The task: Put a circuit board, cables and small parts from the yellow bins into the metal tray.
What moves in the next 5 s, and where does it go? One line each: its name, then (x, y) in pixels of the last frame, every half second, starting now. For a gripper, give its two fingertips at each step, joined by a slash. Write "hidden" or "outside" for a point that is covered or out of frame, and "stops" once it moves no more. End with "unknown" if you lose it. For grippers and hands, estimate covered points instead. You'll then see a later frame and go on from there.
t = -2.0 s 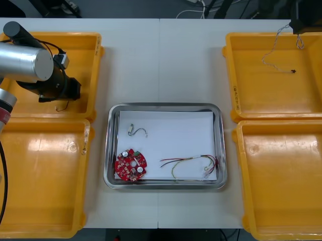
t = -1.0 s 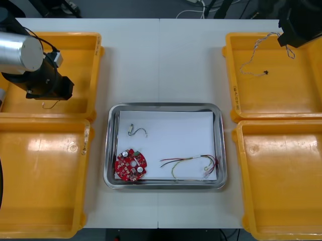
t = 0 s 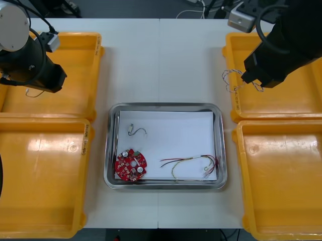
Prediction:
white twisted cable with black connector: (242, 81) (234, 96) (222, 101) hidden hidden hidden hidden (207, 116) (207, 118) (207, 122) (207, 122)
small white component with thin black wire: (39, 90) (54, 89) (60, 87) (61, 87) (61, 87) (61, 87) (61, 87) stops
left gripper: (50, 83)/(49, 86) (65, 81)/(63, 85) (71, 80)/(69, 84) (71, 80)/(69, 83) stops
right gripper: (242, 78)/(246, 81) (239, 98)/(242, 101) (221, 102)/(224, 105) (210, 106)/(213, 109) (202, 112)/(205, 114) (199, 115)/(202, 118) (196, 114)/(199, 117) (194, 119)/(197, 121) (192, 120)/(197, 124) (188, 115)/(201, 126) (195, 105)/(210, 115)

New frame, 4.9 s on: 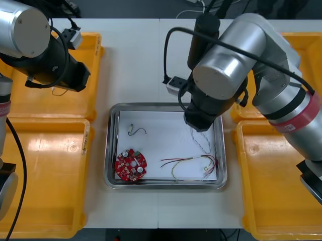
right gripper: (190, 108)/(204, 120) (216, 91)/(233, 96) (242, 73)/(262, 73) (255, 71)/(275, 75) (265, 73)/(284, 84) (257, 63)/(272, 76) (248, 63)/(261, 77) (242, 68)/(255, 81) (240, 70)/(252, 83) (241, 75)/(249, 84) (243, 81)/(246, 85)

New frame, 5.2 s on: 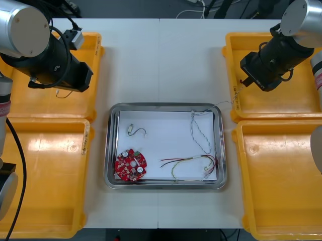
white twisted cable with black connector: (207, 122) (207, 122) (207, 122) (207, 122) (207, 122) (209, 121) (213, 117) (209, 121) (208, 127) (206, 131) (202, 132)
small white component with thin black wire: (67, 90) (68, 90) (68, 91) (69, 91) (69, 91) (69, 91) (69, 91) (72, 92) (83, 97) (97, 105) (109, 115)
left gripper: (77, 82)/(75, 85) (78, 82)/(76, 85) (78, 82)/(76, 85) (78, 82)/(77, 85) (78, 82)/(77, 85) (78, 82)/(77, 85) (79, 82)/(77, 85) (82, 83)/(80, 87) (92, 88)/(91, 91) (106, 96)/(104, 100) (118, 107)/(117, 111)
right gripper: (243, 83)/(246, 85) (243, 82)/(248, 87) (242, 83)/(250, 91) (241, 83)/(252, 94) (244, 88)/(247, 91) (247, 83)/(250, 86) (247, 69)/(250, 71) (224, 80)/(227, 82) (216, 99)/(219, 102) (202, 113)/(205, 116) (191, 116)/(195, 119)

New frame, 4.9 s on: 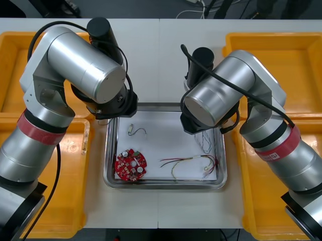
small white component with thin black wire: (109, 115) hidden hidden hidden hidden (133, 130) stops
left gripper: (117, 106)/(115, 109) (128, 116)/(127, 119) (134, 120)/(133, 124) (135, 120)/(134, 124) (136, 118)/(133, 126) (137, 115)/(132, 130) (127, 109)/(122, 126) (100, 90)/(98, 110) (76, 76)/(77, 95) (46, 76)/(53, 92) (23, 88)/(32, 101)
right gripper: (192, 116)/(195, 118) (186, 114)/(192, 119) (185, 108)/(197, 120) (194, 101)/(206, 114) (212, 93)/(226, 100) (237, 83)/(253, 81) (265, 71)/(285, 73) (303, 82)/(320, 79) outside (319, 129)/(321, 119) (312, 126)/(319, 113)

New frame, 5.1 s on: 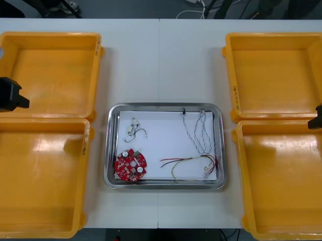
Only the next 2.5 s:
left gripper: (19, 91)/(28, 104) (11, 106)/(17, 119) (10, 120)/(17, 134) (13, 124)/(20, 137) stops
right gripper: (309, 126)/(318, 110) (309, 122)/(318, 107) (310, 128)/(318, 114) (309, 131)/(317, 118) (308, 132)/(316, 119) (307, 133)/(315, 119)

